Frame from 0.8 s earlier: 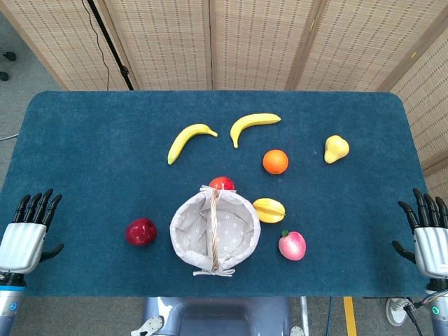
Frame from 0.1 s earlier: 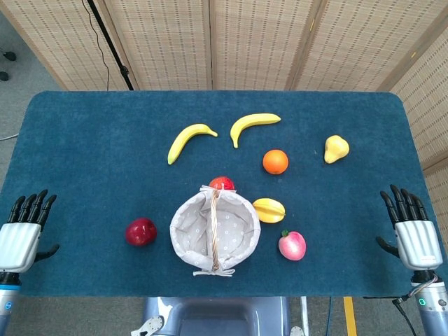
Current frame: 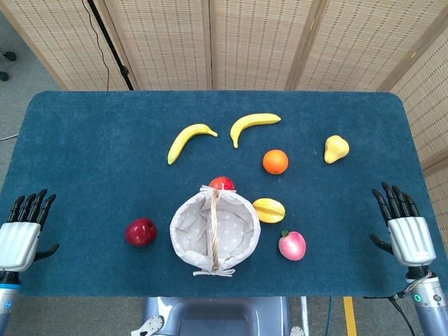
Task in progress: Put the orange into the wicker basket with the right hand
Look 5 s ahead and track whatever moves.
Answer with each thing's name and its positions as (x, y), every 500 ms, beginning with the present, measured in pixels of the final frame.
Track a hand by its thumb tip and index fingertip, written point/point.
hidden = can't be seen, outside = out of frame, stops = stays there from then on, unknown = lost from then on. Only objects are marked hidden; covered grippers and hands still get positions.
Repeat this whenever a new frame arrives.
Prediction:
orange: (275, 162) (275, 162) (275, 162) (276, 163) (279, 168) (284, 163) (297, 180) (296, 205) (281, 229) (258, 238) (237, 232)
right robot hand: (370, 235)/(373, 190) (324, 220)/(311, 176) (296, 201)/(279, 159) (274, 186)/(255, 150) (272, 181)/(266, 165) (276, 176)/(271, 157) (288, 193)/(281, 173) (287, 218)/(280, 198) (273, 242)/(264, 223) (252, 252)/(241, 234) (241, 253)/(223, 225)

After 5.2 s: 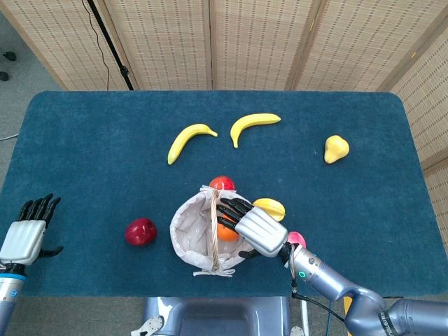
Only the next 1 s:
orange: (229, 228) (224, 238) (223, 232)
right robot hand: (239, 253)/(217, 219) (283, 232)/(260, 189) (338, 221)/(328, 181)

